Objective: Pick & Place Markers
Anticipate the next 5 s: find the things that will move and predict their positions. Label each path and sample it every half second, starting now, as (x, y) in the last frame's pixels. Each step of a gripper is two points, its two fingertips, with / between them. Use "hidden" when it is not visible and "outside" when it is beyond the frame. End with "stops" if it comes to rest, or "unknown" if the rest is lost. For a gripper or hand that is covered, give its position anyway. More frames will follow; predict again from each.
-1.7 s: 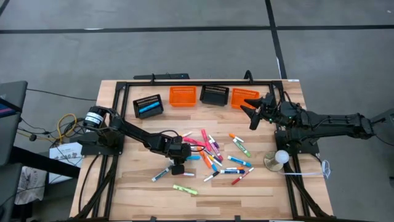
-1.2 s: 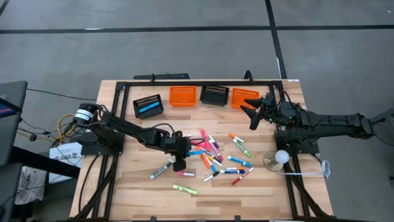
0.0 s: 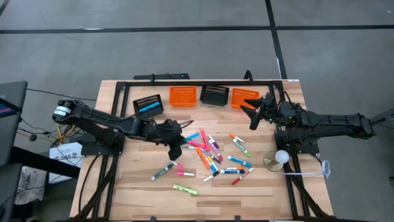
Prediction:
blue marker: (190, 138) hidden (151, 103) (149, 101) (146, 103) (148, 104) (149, 106) (149, 106) hidden hidden hidden
robot's left gripper: (186, 139)/(186, 142) (166, 125)/(167, 128) (152, 110)/(154, 112) (145, 101)/(146, 103) (143, 105)/(145, 107) (146, 107)/(148, 109) (147, 109)/(149, 111) (147, 108)/(150, 111) (147, 105)/(152, 110) (152, 101)/(157, 105) (168, 114)/(171, 120)

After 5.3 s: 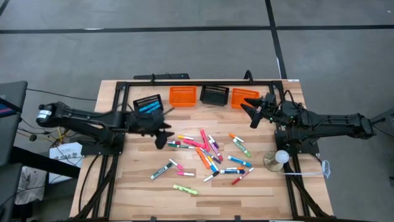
robot's left gripper: (172, 127)/(174, 134) (173, 140)/(175, 146) (184, 142)/(186, 149) (196, 136)/(197, 143) (196, 133)/(197, 141) (194, 139)/(195, 146) (194, 141)/(194, 148) (195, 141)/(194, 149) (197, 139)/(196, 147) stops
robot's right gripper: (241, 104)/(244, 99) (237, 111)/(238, 105) stops

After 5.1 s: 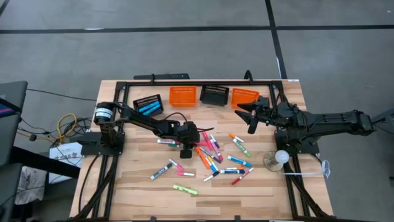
pink marker: (196, 143) (197, 142) (198, 141) (194, 139) (189, 147) (190, 145) (179, 130) (164, 113) (153, 101) stops
robot's left gripper: (197, 141)/(196, 145) (199, 141)/(199, 144) (201, 139)/(200, 142) (196, 137)/(195, 139) (190, 150)/(188, 152) (194, 146)/(192, 148) (181, 133)/(181, 135) (164, 114)/(166, 117) (152, 99)/(154, 101) (152, 98)/(154, 100) (151, 102)/(153, 104)

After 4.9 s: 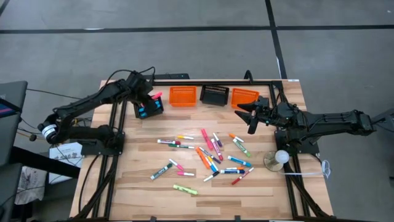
pink marker: (151, 99) (150, 102) (149, 104) (148, 104) (149, 107) stops
robot's left gripper: (152, 99)/(154, 101) (149, 109)/(151, 111) (149, 104)/(151, 106) (148, 104)/(150, 106) (150, 106)/(152, 108) (149, 103)/(154, 108) (153, 98)/(158, 104) (168, 115)/(171, 122) (192, 135)/(193, 144) (202, 143)/(202, 151) (207, 150)/(206, 159)
robot's right gripper: (235, 111)/(237, 105) (235, 111)/(237, 106) (235, 111)/(237, 106) (235, 111)/(237, 106) (235, 111)/(237, 106) (235, 111)/(237, 106) (235, 111)/(237, 106) (231, 113)/(233, 108) (229, 113)/(231, 108) (229, 116)/(231, 111) (229, 117)/(230, 112)

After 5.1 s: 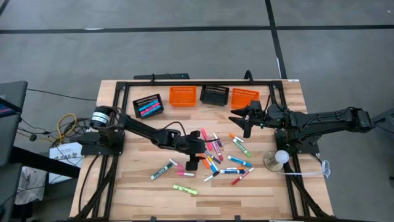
orange marker: (203, 158) (203, 158) (203, 158) (203, 158) (203, 158) (202, 158) (202, 158) (201, 157) (203, 152) (198, 144) (192, 136)
white marker with yellow cap: (213, 163) (213, 163) (213, 163) (213, 163) (213, 163) (215, 162) (216, 159) (218, 157) stops
white marker with blue cap: (211, 165) (211, 165) (211, 165) (211, 165) (211, 165) (212, 163) (214, 161) (215, 159) stops
robot's left gripper: (207, 151)/(206, 159) (206, 154)/(204, 162) (205, 153)/(203, 160) (205, 154)/(202, 161) (204, 153)/(202, 160) (203, 155)/(201, 162) (201, 156)/(199, 161) (200, 157)/(199, 161) (202, 153)/(202, 156) (198, 143)/(197, 146) (190, 138)/(188, 141)

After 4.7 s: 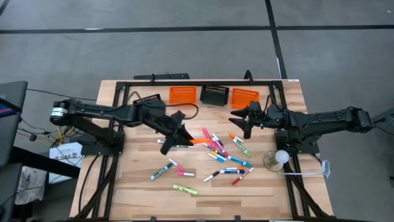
orange marker: (195, 141) (191, 133) (170, 114) (156, 105) (150, 104) (149, 103) (149, 104) stops
robot's left gripper: (194, 142)/(193, 145) (188, 134)/(188, 137) (168, 112)/(170, 115) (153, 105)/(155, 108) (149, 104)/(150, 107) (148, 103)/(149, 105) (148, 105)/(150, 107) (149, 105)/(151, 108) (149, 103)/(153, 108) (152, 99)/(156, 105) (156, 108)/(159, 114)
robot's right gripper: (229, 119)/(230, 113) (229, 119)/(230, 113) (229, 119)/(230, 113) (229, 119)/(230, 113) (229, 119)/(230, 113) (229, 119)/(230, 113) (229, 119)/(230, 113) (229, 119)/(230, 113) (228, 119)/(230, 113) (218, 123)/(221, 117) (206, 134)/(208, 128)

